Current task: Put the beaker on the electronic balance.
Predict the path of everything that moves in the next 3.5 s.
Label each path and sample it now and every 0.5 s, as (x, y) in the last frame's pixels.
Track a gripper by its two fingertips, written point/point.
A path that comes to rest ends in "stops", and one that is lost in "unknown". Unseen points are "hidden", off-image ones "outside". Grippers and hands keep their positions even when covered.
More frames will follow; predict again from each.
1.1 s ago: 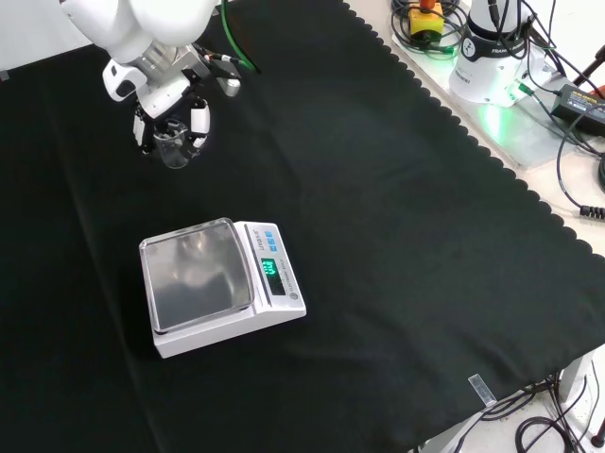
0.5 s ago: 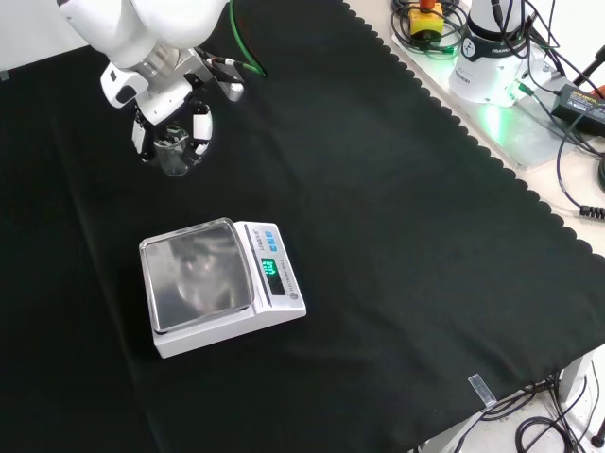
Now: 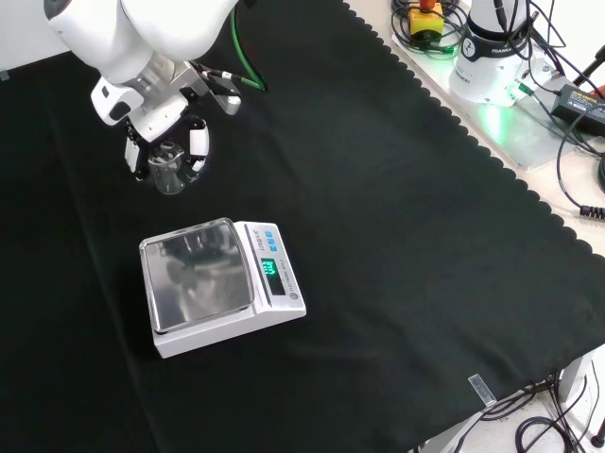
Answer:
clear glass beaker: (167, 170) (169, 187) (171, 201) (171, 215) (161, 220) (166, 228) (198, 244) (210, 242)
robot gripper: (146, 180)/(187, 176) (147, 200)/(190, 192) (149, 214)/(193, 207) (148, 230)/(192, 221) (138, 237)/(183, 227) (144, 244)/(188, 233) (177, 262)/(218, 249) (185, 263)/(237, 247)

